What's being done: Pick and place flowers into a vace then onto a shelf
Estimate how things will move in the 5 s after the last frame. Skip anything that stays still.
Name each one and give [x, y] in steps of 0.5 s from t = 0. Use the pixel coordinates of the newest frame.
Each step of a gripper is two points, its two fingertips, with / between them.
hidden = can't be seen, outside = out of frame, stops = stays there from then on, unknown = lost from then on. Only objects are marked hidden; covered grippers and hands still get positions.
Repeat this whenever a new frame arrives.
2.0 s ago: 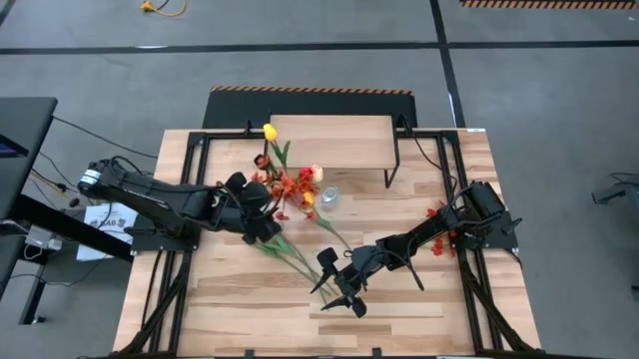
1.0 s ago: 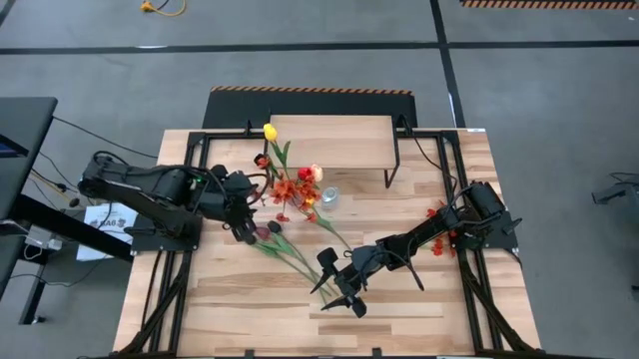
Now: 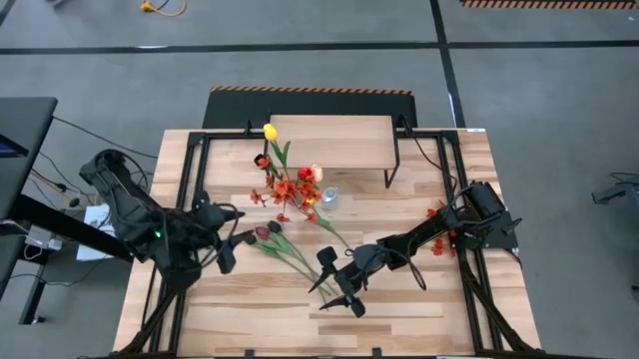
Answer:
robot's left gripper: [245, 214]/[253, 229] [258, 222]/[265, 235] [249, 250]/[249, 251] [241, 261]/[241, 261] stops
robot's right gripper: [319, 308]/[310, 293] [319, 309]/[310, 293] [315, 302]/[308, 286] [303, 260]/[303, 259] [292, 235]/[292, 234] [291, 216]/[292, 216] [289, 212]/[294, 206] [291, 203]/[297, 197] [291, 198]/[297, 192] [286, 196]/[292, 190] [289, 191]/[295, 186]

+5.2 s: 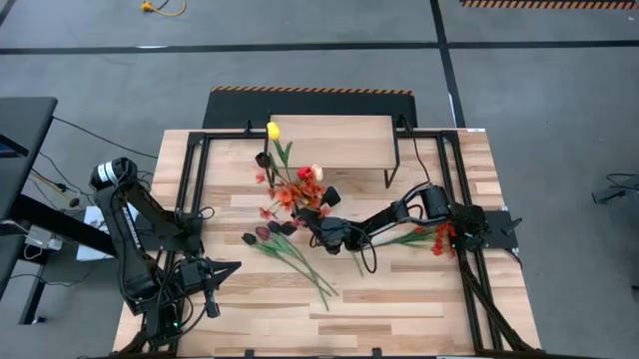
purple vase with bouquet: [293, 185] [297, 189] [299, 196] [302, 202] [290, 198] [278, 187] [272, 179] stops
robot's right gripper: [289, 191]/[295, 187] [292, 189]/[292, 189] [292, 191]/[292, 191] [290, 192]/[290, 192] [280, 191]/[280, 191] [273, 188]/[273, 188] [273, 188]/[273, 188] [277, 196]/[277, 196] [276, 201]/[278, 198] [276, 205]/[280, 196] [276, 204]/[281, 194]

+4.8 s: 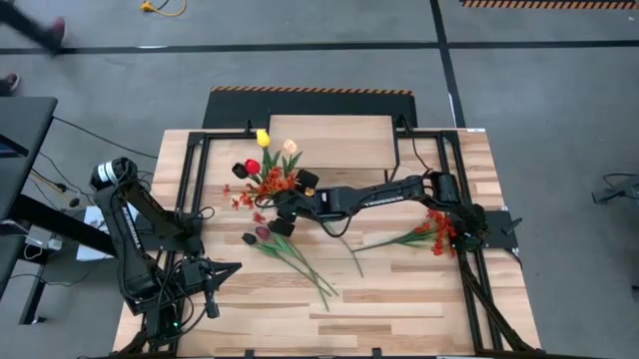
robot's left gripper: [242, 264]/[242, 264] [242, 264]/[242, 264] [241, 266]/[241, 266] [237, 264]/[237, 264] [228, 261]/[228, 261] [242, 258]/[242, 258] stops
robot's right gripper: [276, 203]/[281, 194] [279, 209]/[283, 199] [285, 222]/[289, 211] [314, 232]/[317, 222] [346, 261]/[353, 252] [343, 234]/[349, 227] [337, 229]/[340, 223] [345, 238]/[346, 232] [336, 237]/[337, 230] [338, 239]/[340, 233] [339, 238]/[339, 238]

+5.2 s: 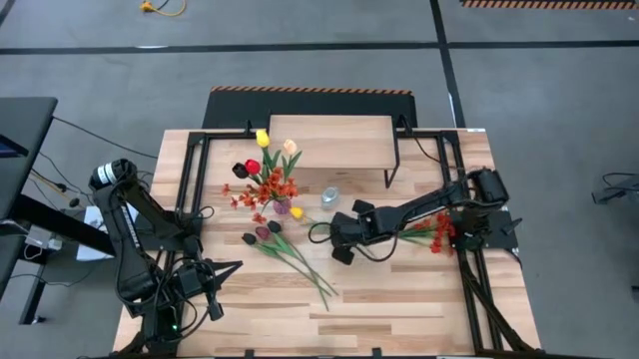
yellow tulip: [326, 230] [338, 211] [360, 177] [357, 187] [367, 172] [354, 162] [341, 152] [334, 147] [334, 147] [338, 152] [343, 156]
robot's right gripper: [342, 232]/[342, 232] [353, 222]/[353, 222] [365, 197]/[365, 197] [360, 211]/[360, 211] [348, 163]/[348, 163] [337, 158]/[337, 158] [337, 159]/[337, 159] [337, 158]/[337, 158] [336, 158]/[336, 158] [333, 164]/[336, 160] [328, 184]/[335, 175]

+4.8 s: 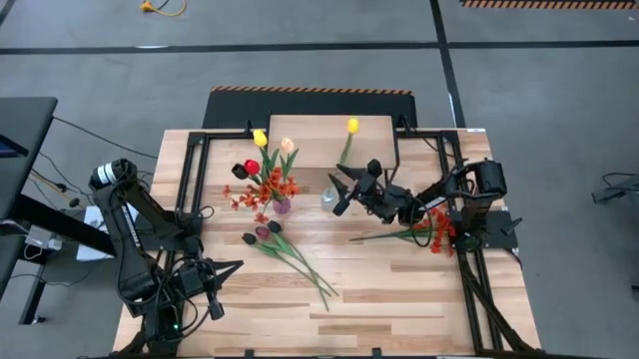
robot's left gripper: [243, 261]/[243, 261] [243, 262]/[243, 262] [243, 261]/[243, 261] [244, 262]/[244, 262] [244, 262]/[244, 262] [244, 262]/[244, 262] [244, 263]/[244, 263] [244, 285]/[244, 285] [250, 302]/[250, 302] [258, 298]/[258, 298] [255, 287]/[255, 287]
robot's right gripper: [329, 173]/[336, 165] [325, 215]/[330, 205] [311, 253]/[314, 244] [298, 259]/[301, 251] stops

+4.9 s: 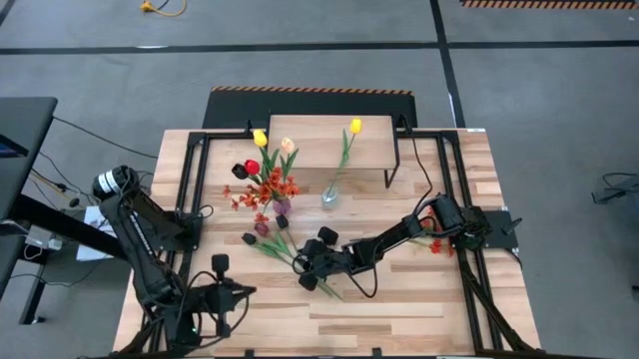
black tulip: [301, 252] [301, 252] [301, 252] [301, 252] [301, 252] [299, 252] [299, 250] [306, 250] [312, 274] [318, 307] [342, 261]
robot's left gripper: [256, 287]/[256, 287] [247, 343]/[247, 343] [236, 272]/[236, 272] [240, 264]/[240, 264] stops
robot's right gripper: [299, 259]/[302, 252] [299, 259]/[302, 252] [299, 258]/[302, 251] [299, 257]/[302, 250] [296, 253]/[299, 247] [296, 252]/[298, 246] [298, 249]/[298, 248] [307, 243]/[307, 243] [330, 261]/[330, 261] [324, 323]/[324, 323] [346, 241]/[346, 241]

